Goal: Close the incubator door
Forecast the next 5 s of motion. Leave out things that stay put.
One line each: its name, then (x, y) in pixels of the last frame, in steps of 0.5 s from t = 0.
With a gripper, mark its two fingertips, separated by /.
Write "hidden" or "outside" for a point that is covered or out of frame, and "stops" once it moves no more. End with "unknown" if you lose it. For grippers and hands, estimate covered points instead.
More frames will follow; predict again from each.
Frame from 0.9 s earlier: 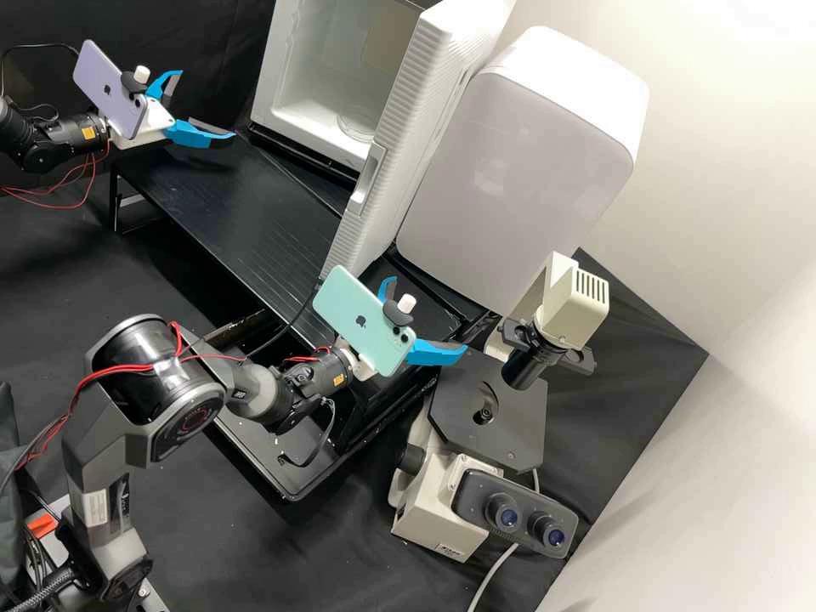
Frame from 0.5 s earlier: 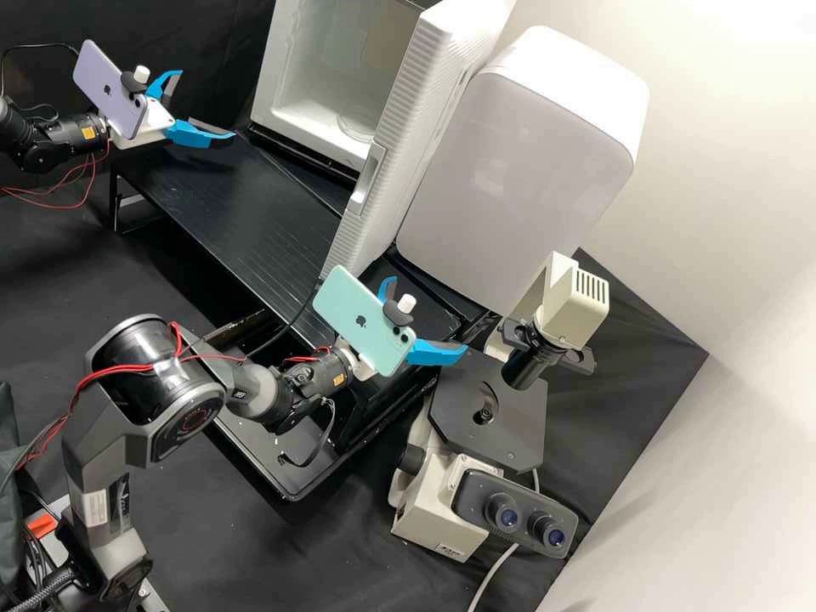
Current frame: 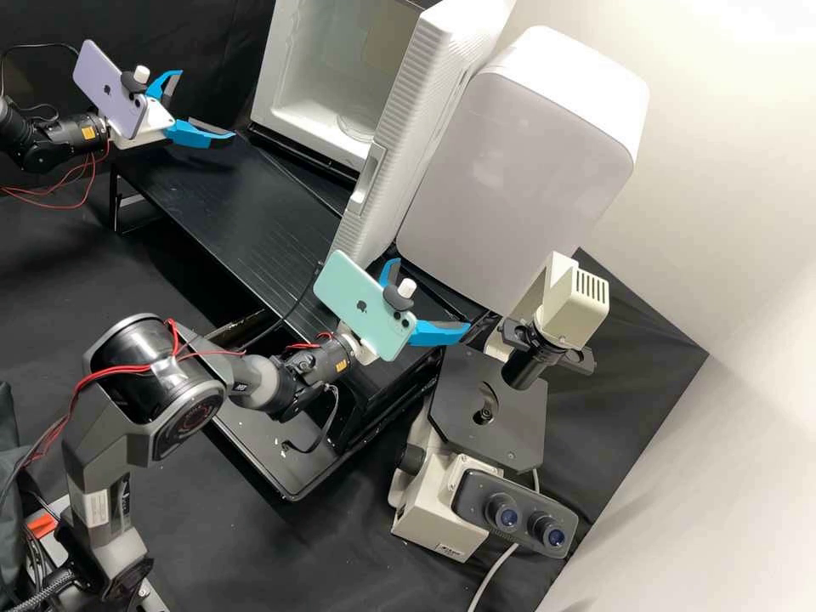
white ribbed incubator door: (412, 130) (412, 130) (412, 130) (399, 126) (385, 118) (372, 97) (363, 78) (364, 68) stops
right gripper: (400, 259)/(472, 325) (423, 218)/(485, 265) (433, 184)/(481, 213) (420, 175)/(455, 195) (401, 166)/(427, 176) (383, 138)/(406, 141) (369, 117)/(392, 116) (367, 114)/(392, 111) (372, 115)/(398, 112) (362, 112)/(388, 111) (362, 113)/(388, 112)

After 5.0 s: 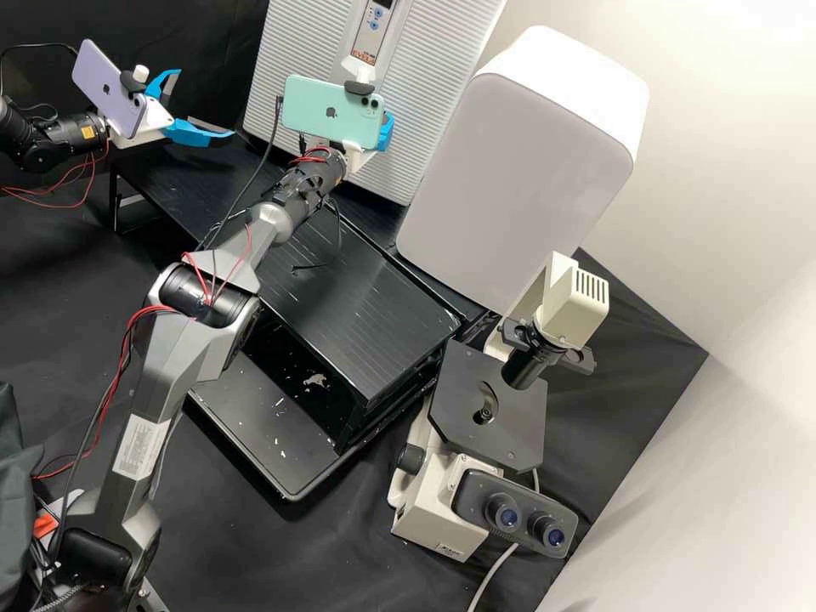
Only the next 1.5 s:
right gripper: (362, 113)/(388, 112) (344, 110)/(370, 108) (331, 120)/(360, 117) (326, 131)/(357, 127)

